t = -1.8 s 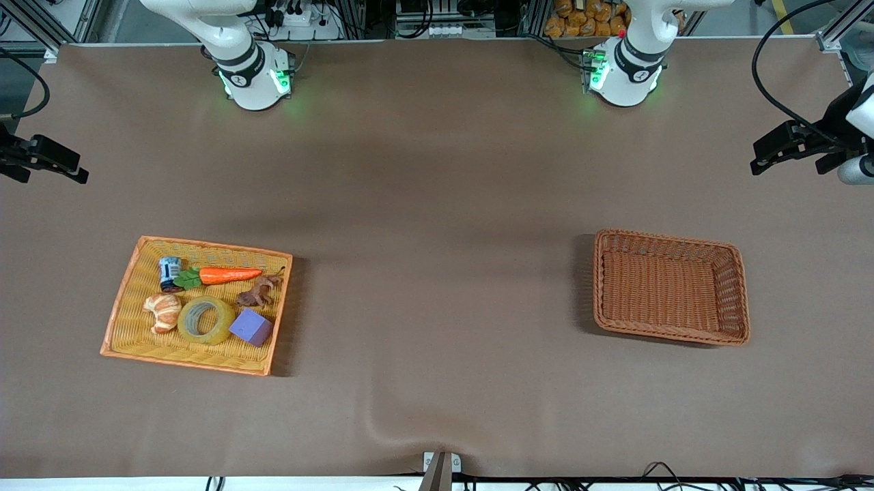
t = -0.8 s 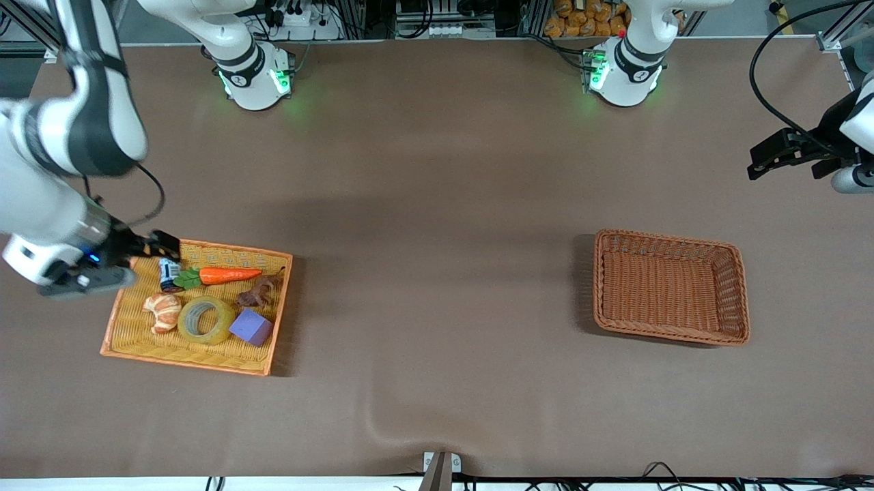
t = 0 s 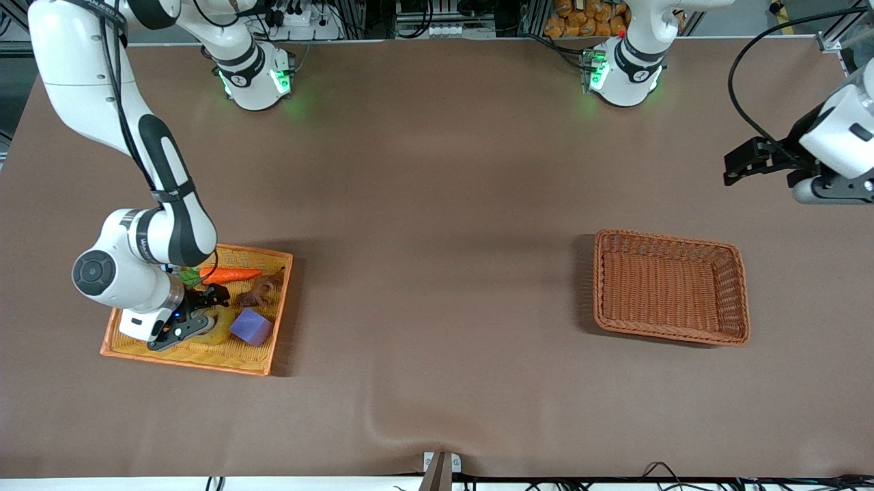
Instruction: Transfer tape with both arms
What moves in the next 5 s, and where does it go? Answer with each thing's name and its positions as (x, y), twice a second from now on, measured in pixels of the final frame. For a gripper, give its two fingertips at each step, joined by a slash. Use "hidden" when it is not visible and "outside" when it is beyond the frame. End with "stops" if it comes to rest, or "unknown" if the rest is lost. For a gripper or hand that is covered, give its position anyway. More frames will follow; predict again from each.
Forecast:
yellow tape roll: (206, 321) (205, 323) (202, 321) (301, 295) (415, 265) (483, 245) stops
robot's left gripper: (727, 181)/(785, 182) (715, 184)/(773, 186) (699, 185)/(757, 188) (682, 193)/(738, 196) (617, 217)/(666, 214) (606, 233)/(653, 230) (558, 247)/(602, 246) (503, 236)/(542, 239) (474, 238)/(509, 243) (486, 245)/(518, 249) (495, 242)/(512, 244)
robot's right gripper: (190, 320)/(224, 303) (207, 316)/(219, 310) (202, 308)/(211, 303) (350, 260)/(359, 258) (483, 239)/(491, 239) (444, 253)/(474, 257) (301, 278)/(345, 277) (170, 280)/(214, 274) (62, 216)/(116, 217) (29, 186)/(87, 186) (20, 183)/(76, 184)

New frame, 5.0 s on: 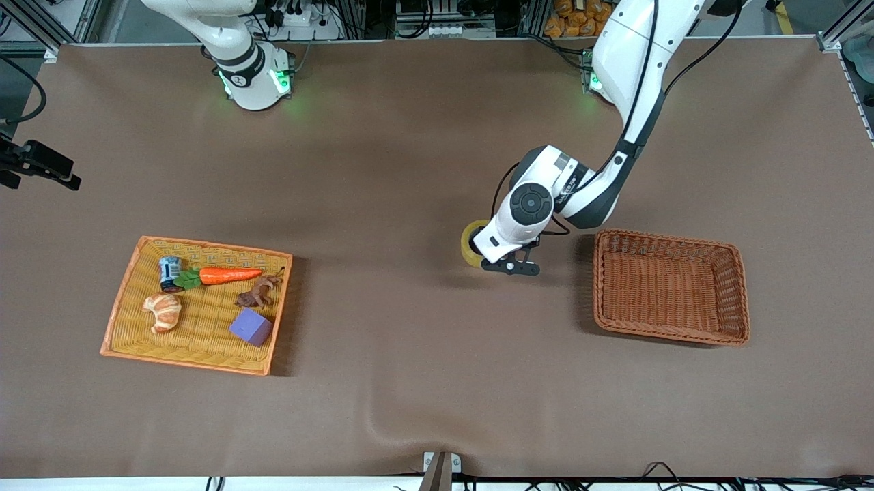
yellow tape roll: (483, 243) (553, 253) (623, 264) (658, 274) (665, 283) stops
robot's left gripper: (494, 242)/(512, 244) (513, 250)/(521, 251) (637, 265)/(647, 267) (697, 282)/(706, 284) (689, 283)/(698, 284) (680, 292)/(715, 293) (702, 253)/(754, 254) (740, 201)/(800, 202) (745, 181)/(806, 181) stops
robot's right gripper: (21, 184)/(76, 185) (27, 180)/(82, 180) (29, 180)/(83, 181) (31, 181)/(85, 181) (33, 181)/(86, 182) (33, 182)/(86, 182) (33, 183)/(87, 184) stops

